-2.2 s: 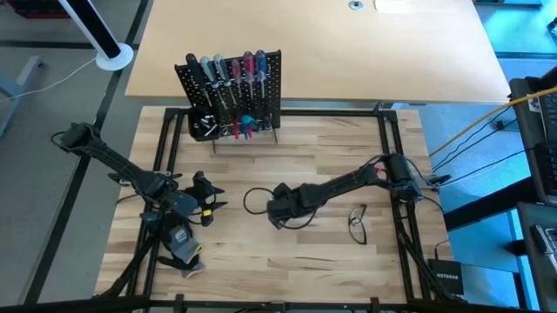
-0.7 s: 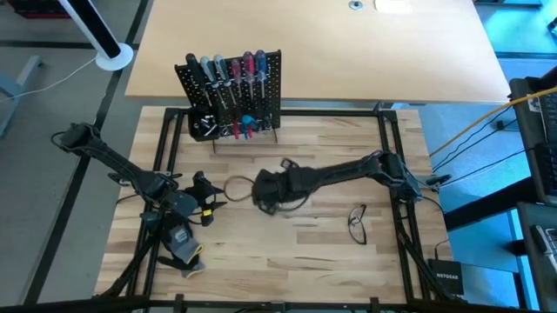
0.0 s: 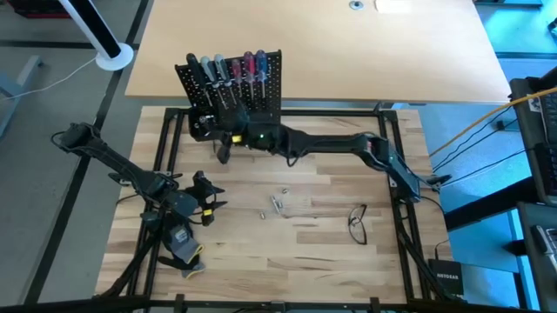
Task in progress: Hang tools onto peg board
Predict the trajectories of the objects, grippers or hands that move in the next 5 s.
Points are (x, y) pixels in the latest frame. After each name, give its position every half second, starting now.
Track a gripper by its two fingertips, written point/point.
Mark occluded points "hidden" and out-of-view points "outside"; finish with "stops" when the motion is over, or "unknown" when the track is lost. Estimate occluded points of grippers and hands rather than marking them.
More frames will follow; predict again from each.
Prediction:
small metal socket: (262, 216) (254, 219) (244, 223) (231, 226) hidden hidden hidden hidden hidden hidden hidden
robot's left gripper: (224, 192)/(227, 201) (224, 192)/(227, 202) (224, 192)/(227, 202) (224, 198)/(226, 208) (218, 220)/(212, 229) (214, 231)/(206, 239) (210, 232)/(206, 237) (210, 231)/(208, 234) (222, 205)/(222, 208) (217, 142)/(218, 145) (206, 110)/(210, 114)
robot's right gripper: (207, 127)/(209, 125) (206, 117)/(209, 112) (219, 131)/(224, 120) (266, 190)/(267, 177) (275, 212)/(276, 200) (272, 211)/(273, 199) (273, 210)/(274, 198) (282, 209)/(283, 198) (292, 209)/(294, 198) (290, 207)/(292, 196) (288, 207)/(289, 195)

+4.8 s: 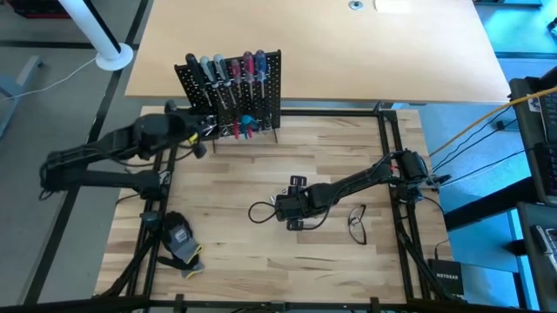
robot's left gripper: (208, 117)/(211, 121) (202, 107)/(210, 115) (202, 167)/(203, 177) (201, 192)/(202, 200) (212, 197)/(213, 204) (216, 190)/(218, 199) stops
robot's right gripper: (288, 207)/(289, 195) (289, 205)/(290, 194) (289, 195)/(291, 183) (287, 193)/(286, 182) (286, 197)/(284, 187) (285, 193)/(285, 191) (259, 177)/(259, 173) (223, 133)/(225, 129) (209, 122)/(210, 118) (208, 124)/(213, 114) (252, 168)/(254, 156)

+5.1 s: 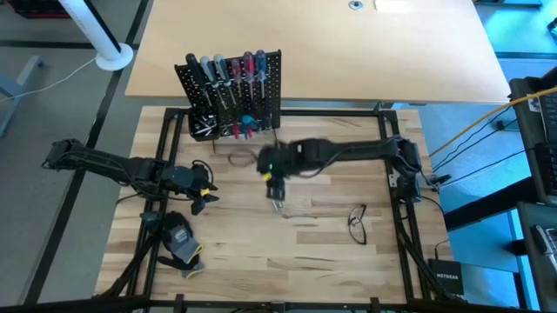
robot's right gripper: (265, 180)/(267, 168) (277, 205)/(283, 196) (278, 204)/(285, 197) (283, 203)/(287, 199) (286, 201)/(286, 201) (281, 202)/(287, 194) (278, 202)/(284, 195) (281, 197)/(283, 195) (252, 171)/(254, 167) (223, 128)/(225, 124) (217, 120)/(218, 116)

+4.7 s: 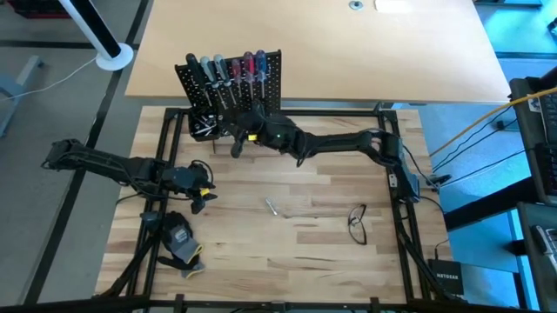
long metal socket: (271, 206) (271, 206) (271, 206) (271, 206) (271, 206) hidden hidden hidden hidden (226, 143) (212, 120)
robot's right gripper: (220, 120)/(222, 117) (216, 121)/(218, 117) (210, 115)/(212, 112) (207, 121)/(211, 114) (236, 165)/(238, 152) (266, 206)/(272, 195) (270, 210)/(277, 201) (273, 209)/(274, 206) (259, 190)/(260, 188) (225, 146)/(226, 143) (212, 117)/(213, 114)

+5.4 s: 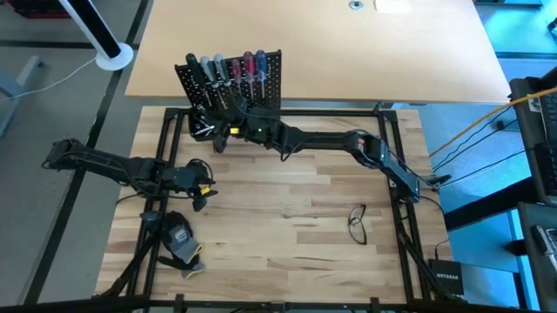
black-framed safety glasses: (358, 224) (358, 224) (358, 224) (358, 224) (358, 224) (358, 224) (357, 224) (357, 224) (330, 216) (285, 209) (277, 203)
robot's left gripper: (215, 183)/(217, 192) (215, 183)/(217, 192) (219, 183)/(221, 192) (226, 177)/(226, 188) (224, 175)/(224, 185) (224, 176)/(225, 186) (225, 178)/(225, 188) (225, 178)/(224, 188) (225, 177)/(225, 188) (233, 188)/(232, 199) (249, 194)/(249, 204)
robot's right gripper: (206, 115)/(208, 112) (204, 120)/(209, 111) (233, 136)/(236, 126) (282, 157)/(282, 155) (313, 183)/(313, 181) (343, 237)/(343, 236) (354, 241)/(361, 235) (352, 236)/(357, 230) (329, 233)/(329, 232) (286, 231)/(286, 231) (280, 222)/(280, 222)

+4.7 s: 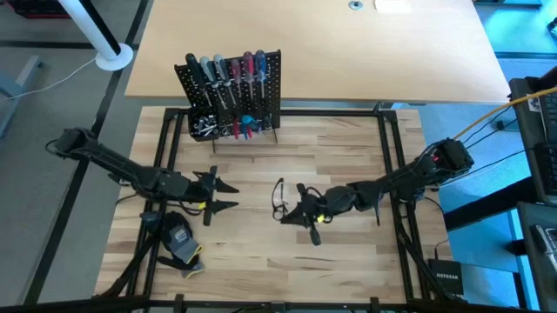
black-framed safety glasses: (279, 200) (276, 205) (265, 211) (266, 211) (266, 211) (264, 210) (265, 209) (271, 209) (259, 199) (249, 191) (249, 187)
robot's left gripper: (239, 192)/(238, 203) (256, 191)/(255, 201) (267, 198)/(266, 208) (270, 197)/(269, 206) (272, 204)/(271, 206) (260, 193)/(260, 193) (259, 184)/(259, 187) (251, 183)/(251, 192) (225, 190)/(225, 200) (240, 198)/(241, 207) (240, 201)/(241, 211)
robot's right gripper: (281, 223)/(281, 223) (278, 227)/(278, 227) (268, 232)/(268, 231) (268, 231)/(268, 231) (269, 230)/(268, 230) (269, 230)/(269, 230) (273, 235)/(273, 235) (272, 231)/(272, 230) (261, 216)/(261, 216) (247, 209)/(247, 208) (247, 208)/(247, 208)

